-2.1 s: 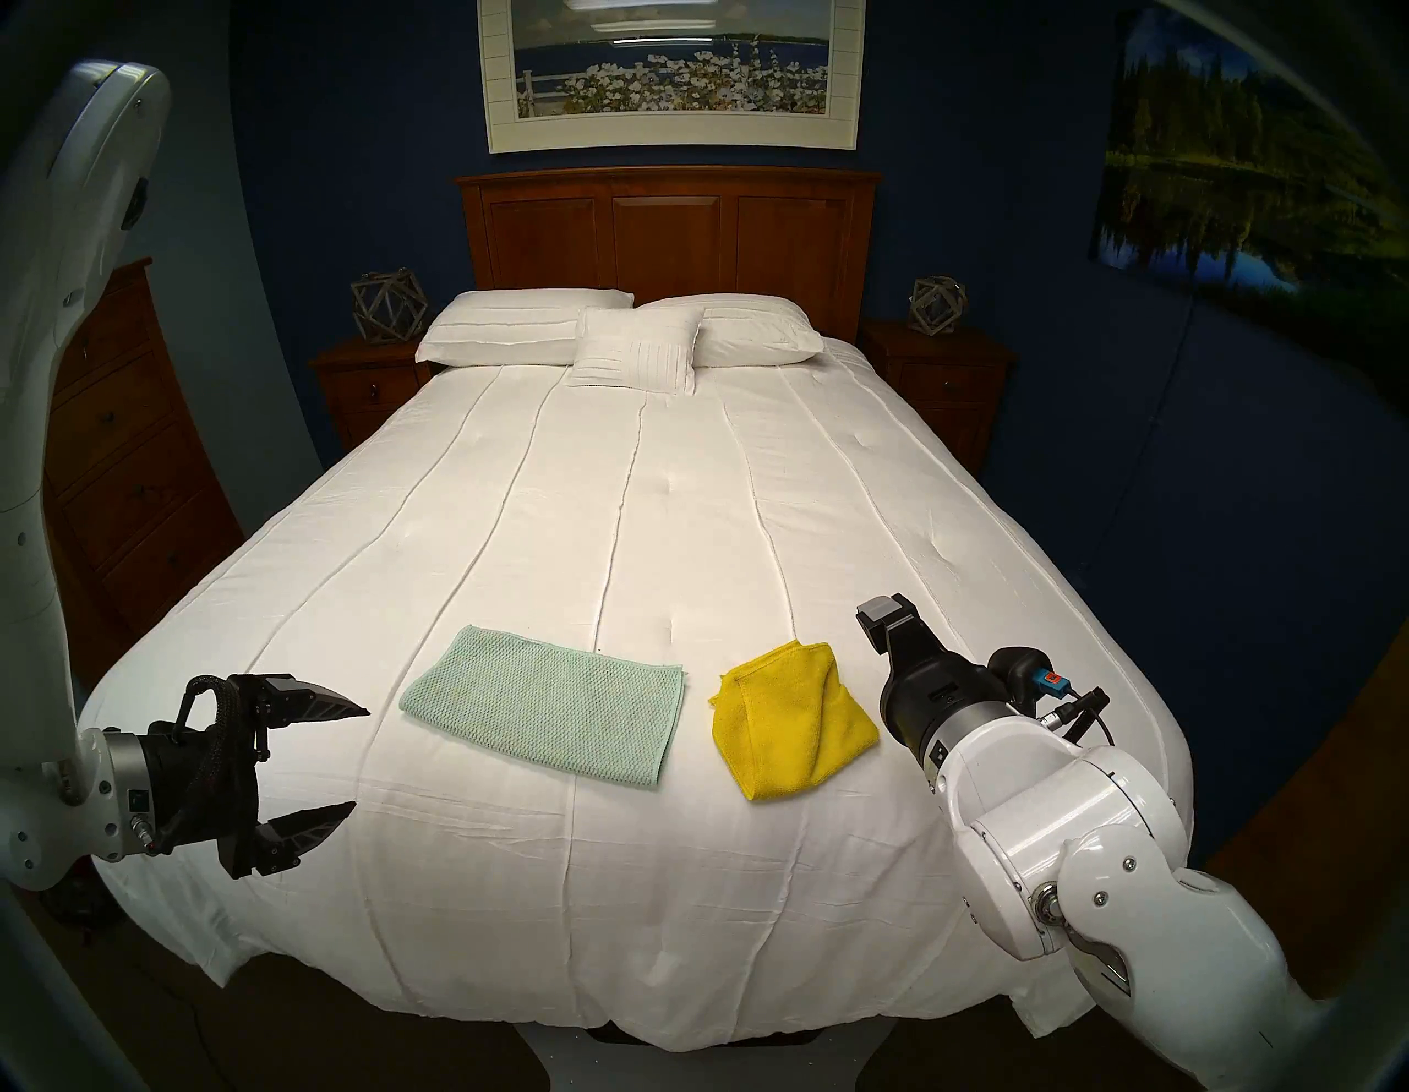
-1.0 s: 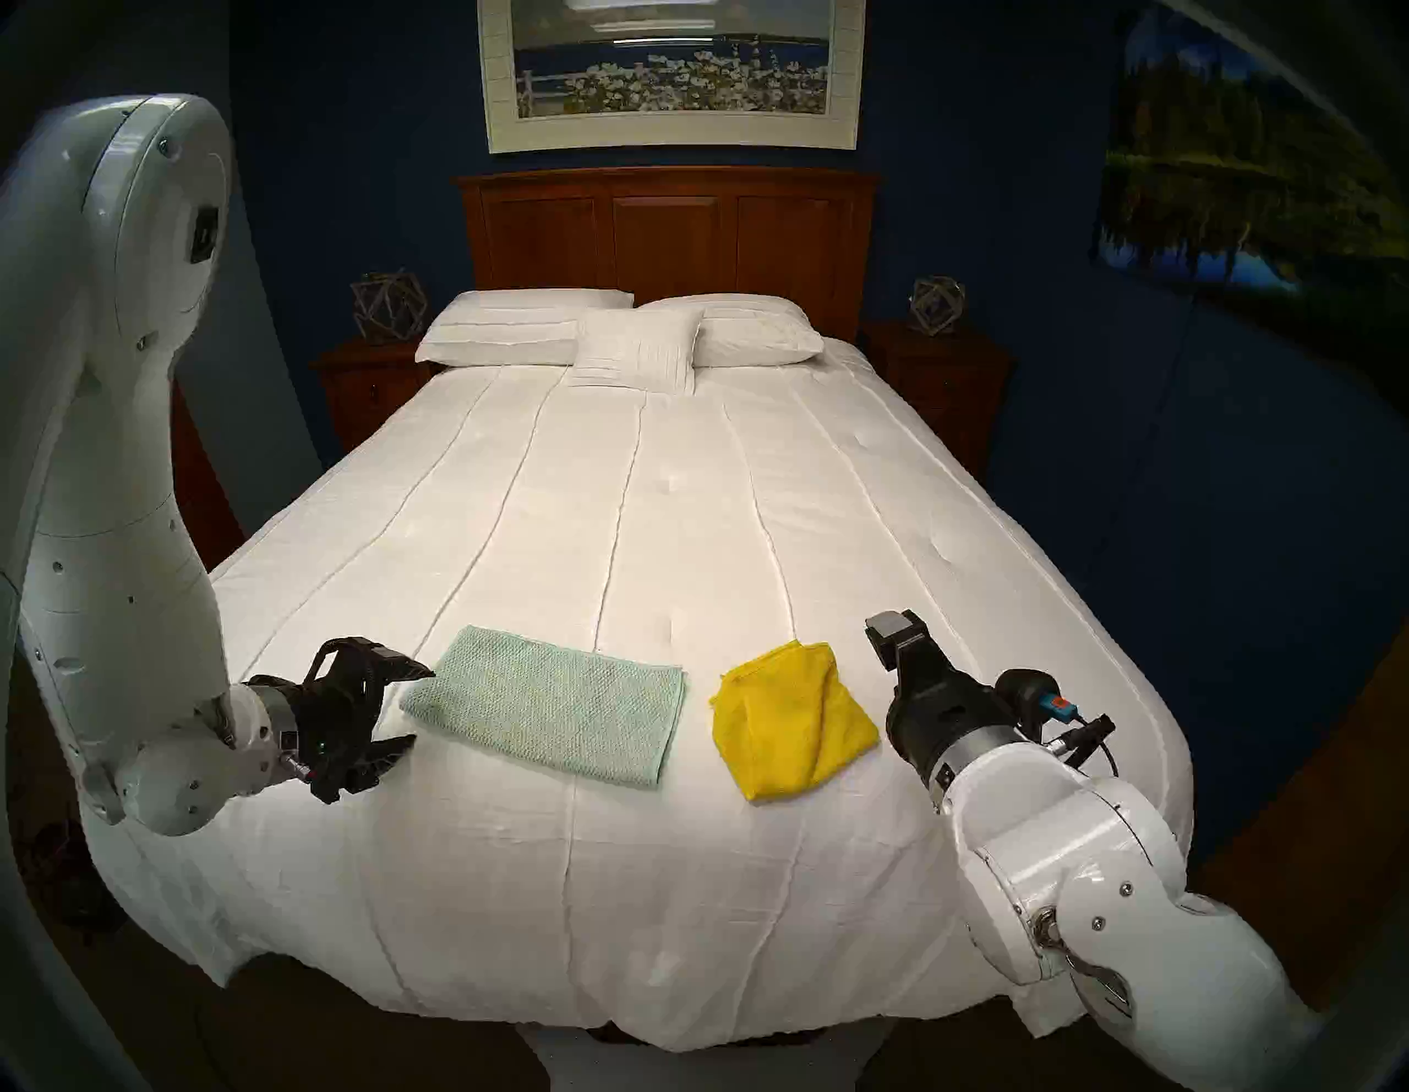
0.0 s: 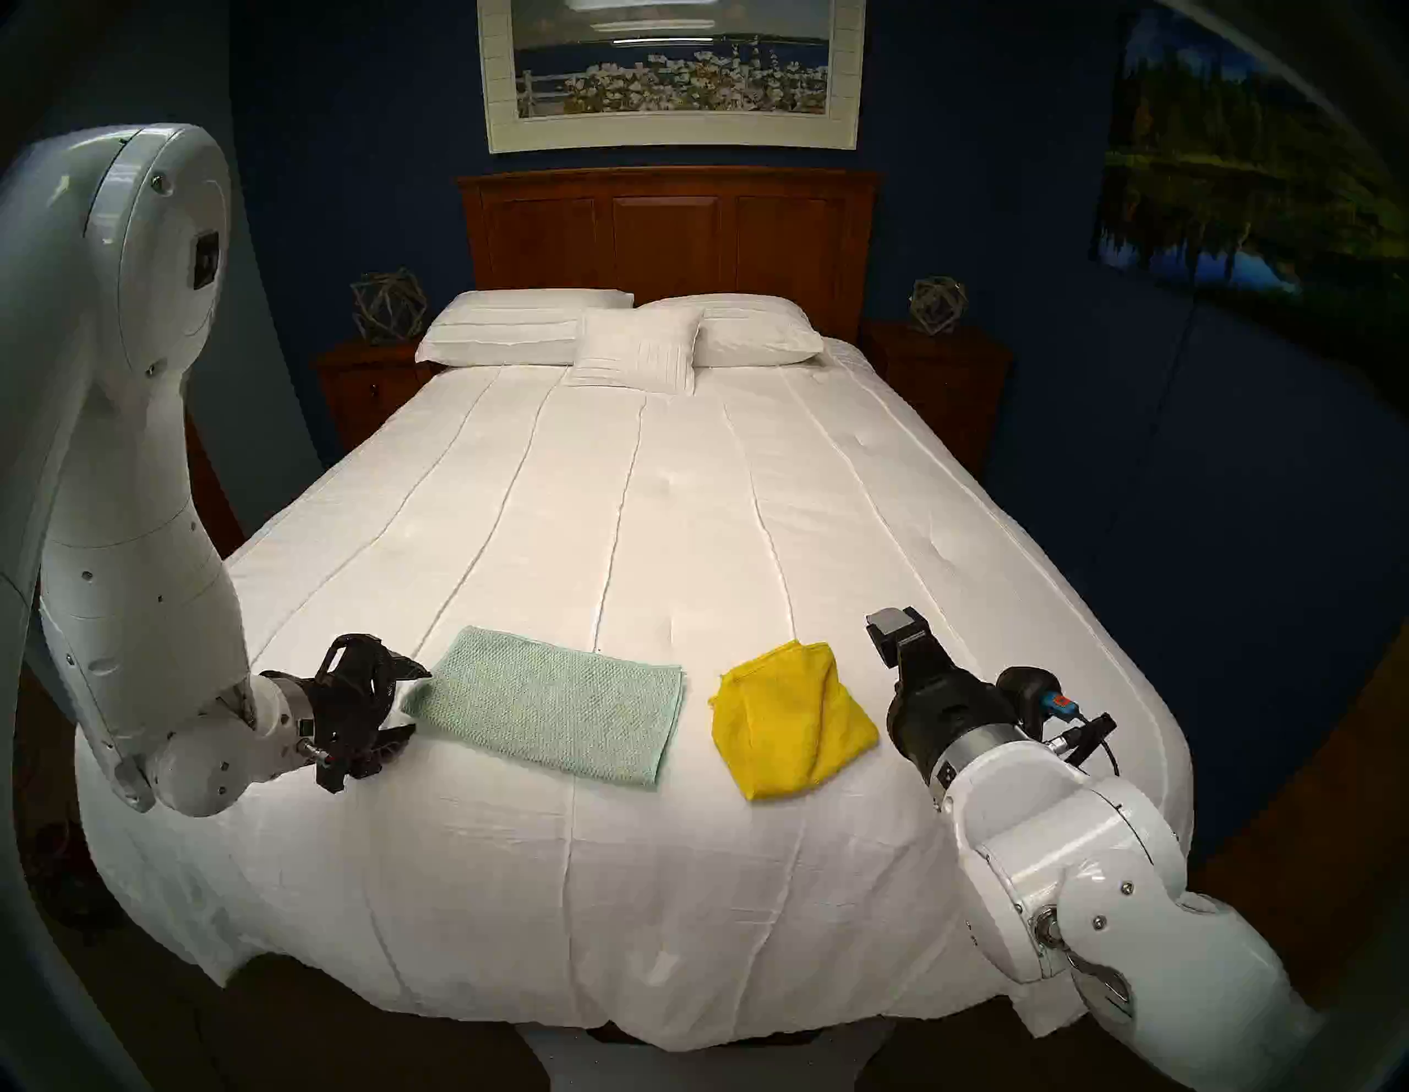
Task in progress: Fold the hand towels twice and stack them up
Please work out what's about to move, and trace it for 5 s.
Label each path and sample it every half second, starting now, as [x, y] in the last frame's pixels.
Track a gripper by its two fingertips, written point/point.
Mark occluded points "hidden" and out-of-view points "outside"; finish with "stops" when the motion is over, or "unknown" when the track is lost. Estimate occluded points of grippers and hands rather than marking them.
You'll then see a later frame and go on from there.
mint green hand towel: [548, 705] [548, 705] [550, 705] [557, 705] [568, 707] [586, 710] [597, 713] stops
robot's left gripper: [410, 730]/[424, 677] [420, 712]/[431, 670] [425, 704]/[429, 691] [458, 682]/[463, 669] [492, 690]/[499, 673] [530, 706]/[538, 689] [560, 720]/[569, 704] [585, 724]/[595, 708] [612, 722]/[621, 706] [620, 739]/[633, 714] [614, 754]/[636, 710]

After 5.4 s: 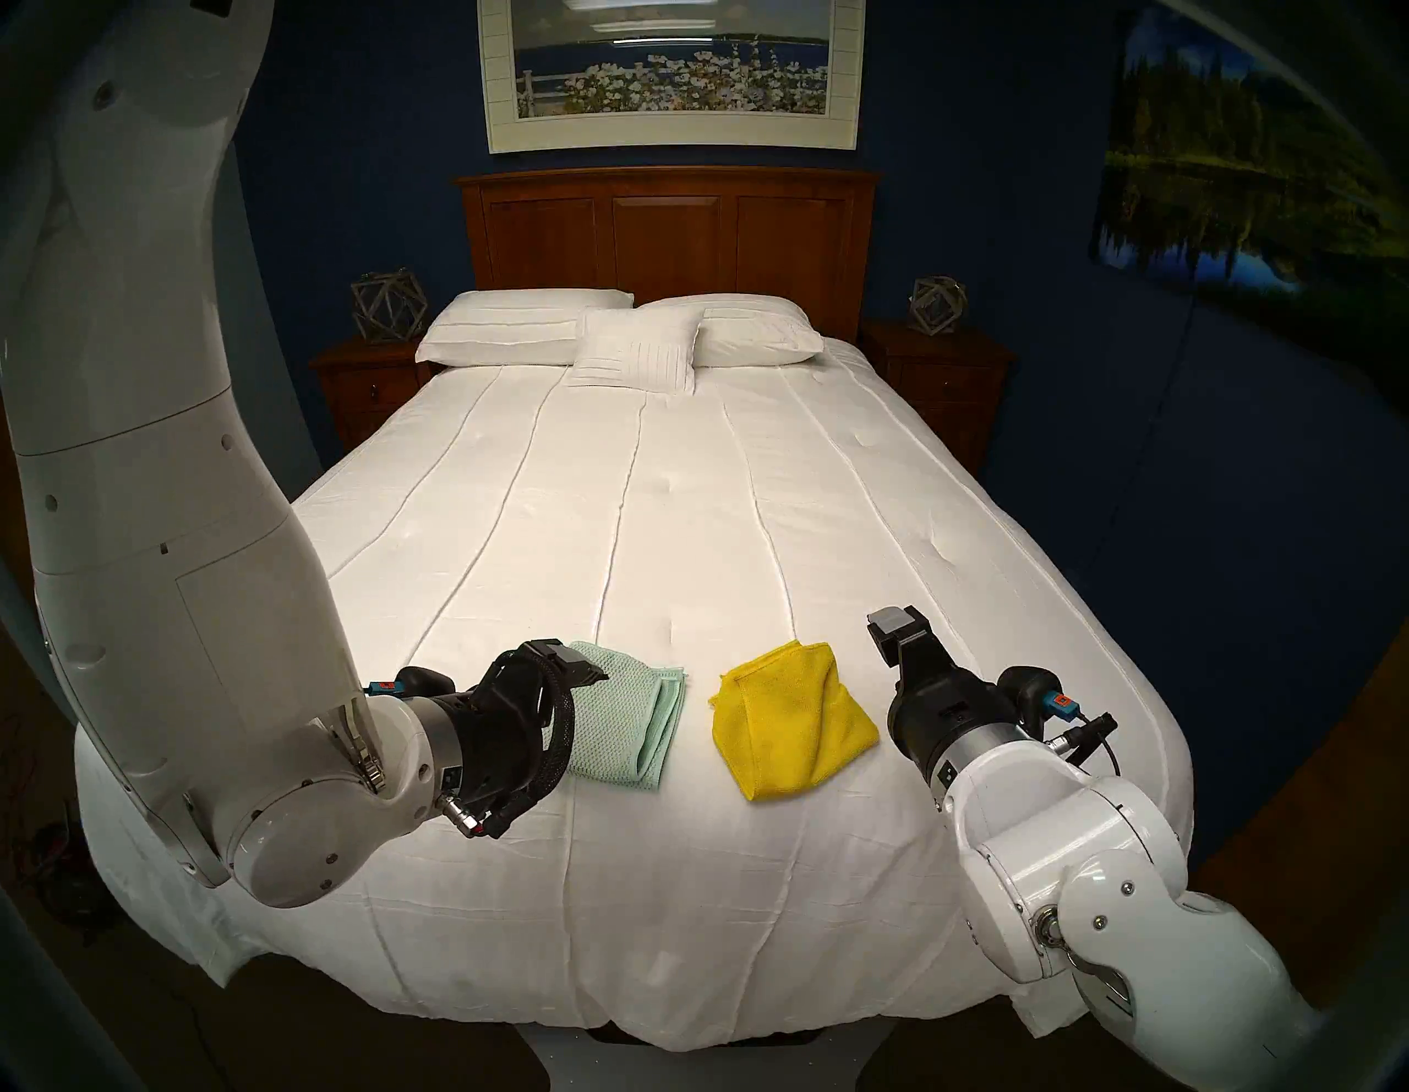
mint green hand towel: [605, 713] [605, 713] [605, 713] [605, 713] [605, 713] [605, 713] [608, 713] [615, 712] [615, 707] [616, 700] [619, 680]
robot's left gripper: [565, 750]/[598, 677] [536, 766]/[568, 693] [547, 774]/[576, 705] [557, 782]/[586, 714] [567, 789]/[598, 721] [569, 786]/[601, 718] [571, 778]/[602, 710] [577, 758]/[609, 692] [574, 753]/[599, 703] [565, 716]/[575, 695] [582, 655]/[584, 651]

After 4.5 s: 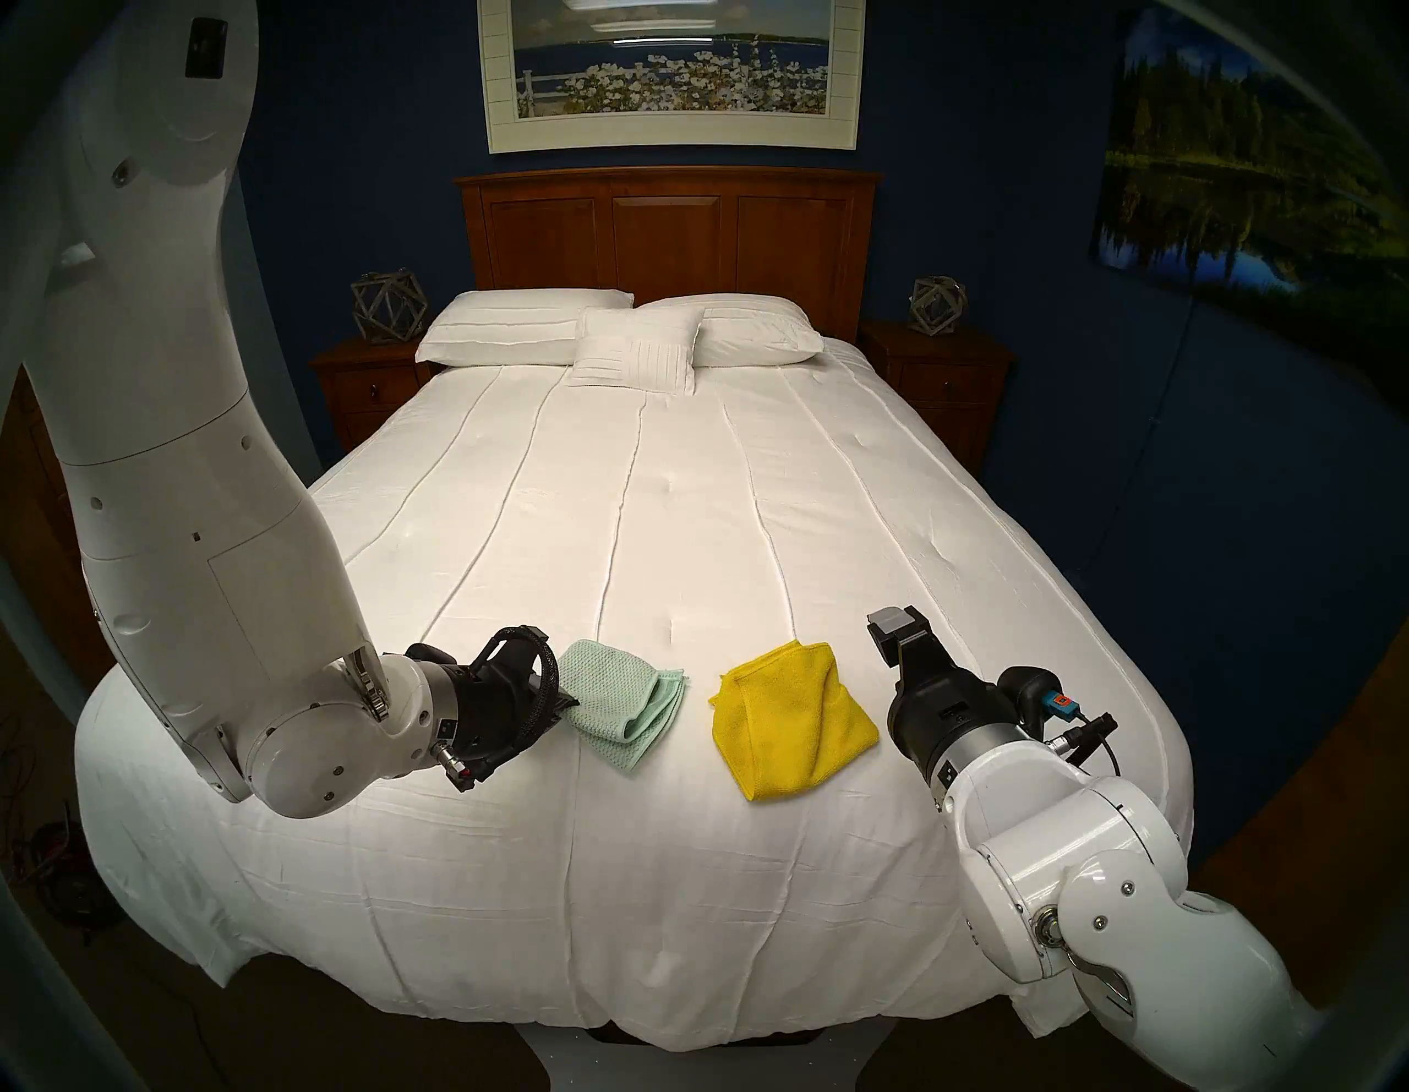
mint green hand towel: [616, 700] [619, 680] [641, 647] [735, 602] [811, 591] [853, 590] [790, 676] [760, 717] [775, 706] [797, 686] [819, 667]
robot's left gripper: [565, 716]/[575, 695] [582, 655]/[584, 651] [632, 615]/[634, 611] [739, 542]/[741, 537] [819, 558]/[822, 554] [864, 532]/[867, 527] [769, 648]/[771, 643] [715, 727]/[718, 722] [828, 596]/[831, 591] [956, 530]/[959, 524] [816, 626]/[819, 621]
robot's right gripper: [896, 681]/[873, 615] [903, 675]/[880, 609] [975, 656]/[954, 589] [1024, 679]/[1004, 612] [1111, 673]/[1092, 604] [1110, 677]/[1092, 609] [1107, 681]/[1090, 613] [1078, 691]/[1060, 623] [1084, 679]/[1066, 611] [1138, 677]/[1123, 607] [1127, 692]/[1111, 622]

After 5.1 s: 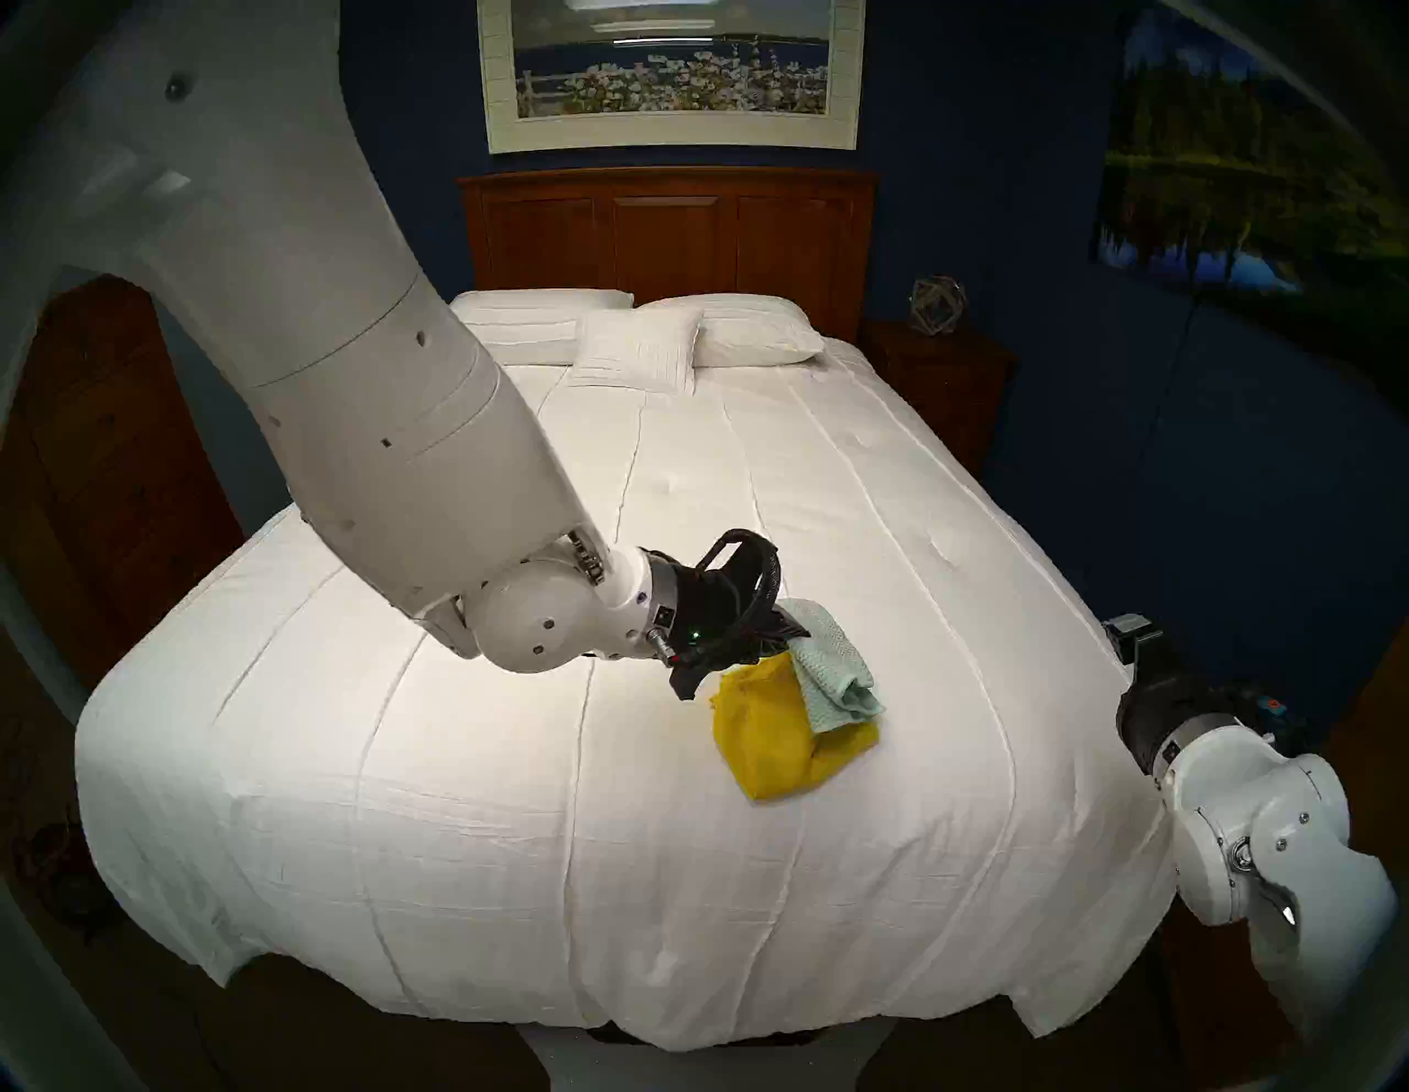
mint green hand towel: [823, 663] [799, 686] [775, 708] [754, 727] [750, 731] [745, 735] [736, 739] [709, 746] [693, 746] [683, 747] [677, 749]
robot's left gripper: [797, 641]/[800, 637] [749, 689]/[752, 685] [752, 760]/[772, 727] [691, 725]/[729, 659] [695, 737]/[734, 668] [752, 713]/[755, 709] [682, 746]/[732, 687] [651, 743]/[705, 688] [647, 726]/[701, 671] [618, 744]/[675, 700] [606, 744]/[663, 704]
robot's right gripper: [1121, 693]/[1105, 623] [1086, 690]/[1069, 622] [1065, 685]/[1047, 617] [1026, 686]/[1007, 618] [1010, 682]/[991, 615] [1024, 677]/[1006, 609] [1032, 672]/[1013, 603] [1032, 673]/[1013, 604] [1016, 677]/[996, 609] [983, 686]/[960, 620] [874, 693]/[848, 628]

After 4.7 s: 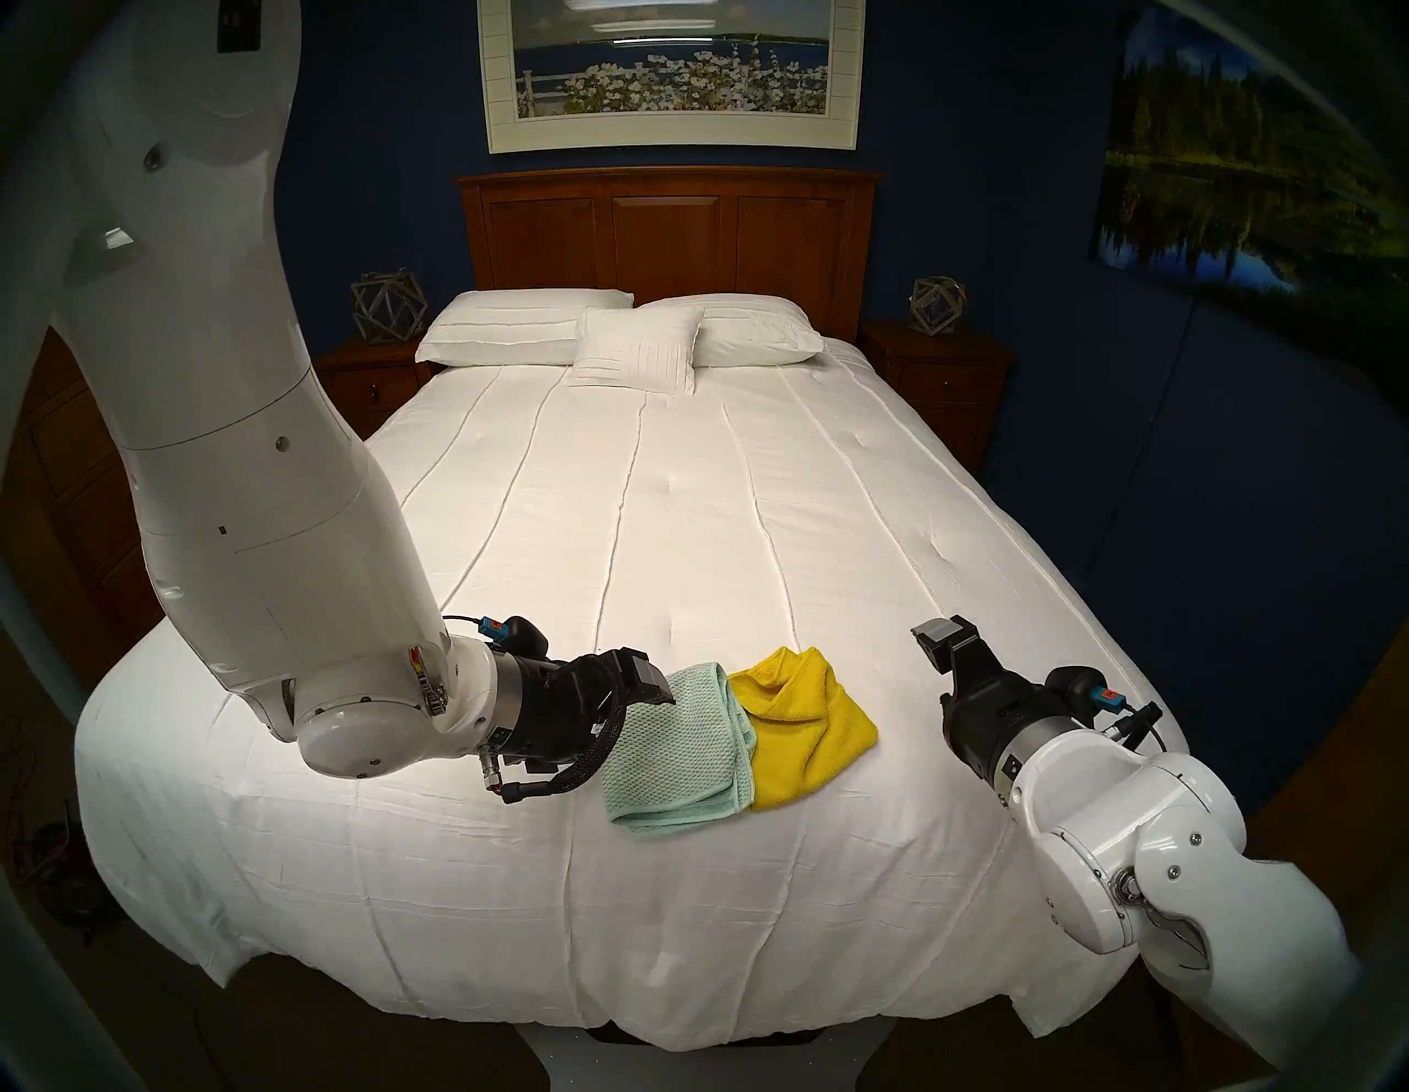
mint green hand towel: [678, 749] [676, 749] [674, 749] [674, 749] [674, 749] [674, 749] [670, 747] [667, 746] [663, 744] [676, 738] [731, 702]
robot's left gripper: [612, 742]/[668, 699] [598, 749]/[656, 709] [578, 727]/[633, 686] stops
robot's right gripper: [934, 695]/[908, 630] [828, 695]/[801, 628] [744, 738]/[704, 680] [730, 744]/[682, 691] [748, 756]/[699, 695] [755, 783]/[706, 726] [744, 768]/[696, 712] [730, 763]/[687, 707] [709, 735]/[697, 719] [717, 718]/[715, 715] [752, 670]/[750, 667]

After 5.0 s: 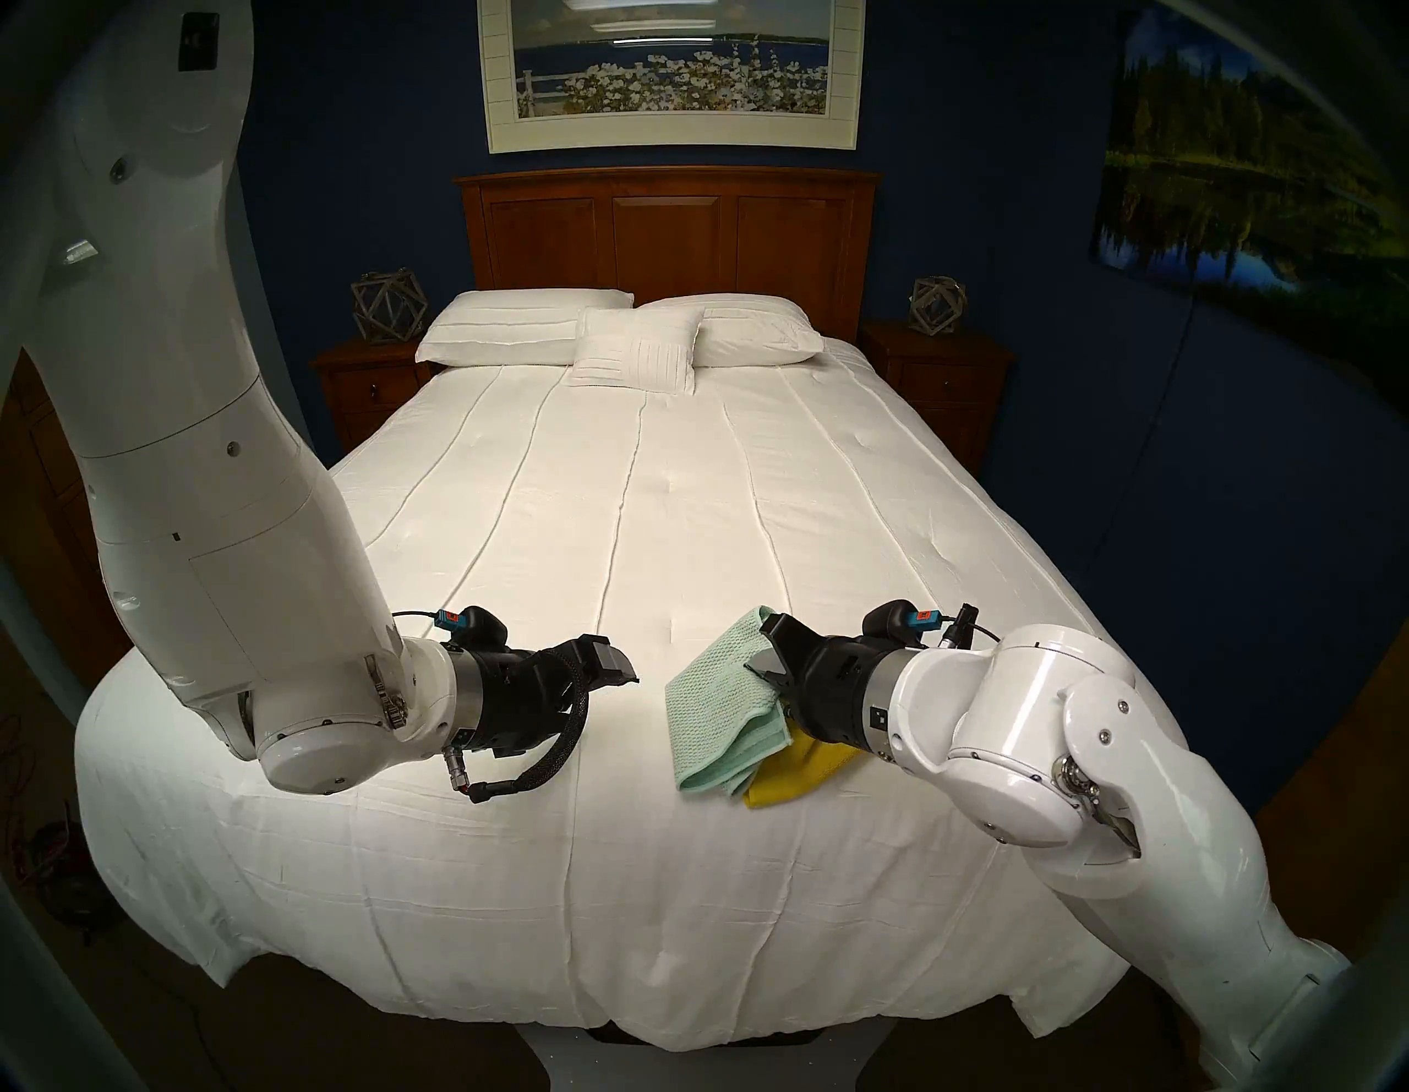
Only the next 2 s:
mint green hand towel: [731, 702] [762, 722] stops
robot's right gripper: [752, 670]/[750, 667] [798, 701]/[795, 698] [821, 713]/[815, 707] [896, 710]/[842, 663] [927, 677]/[884, 617]

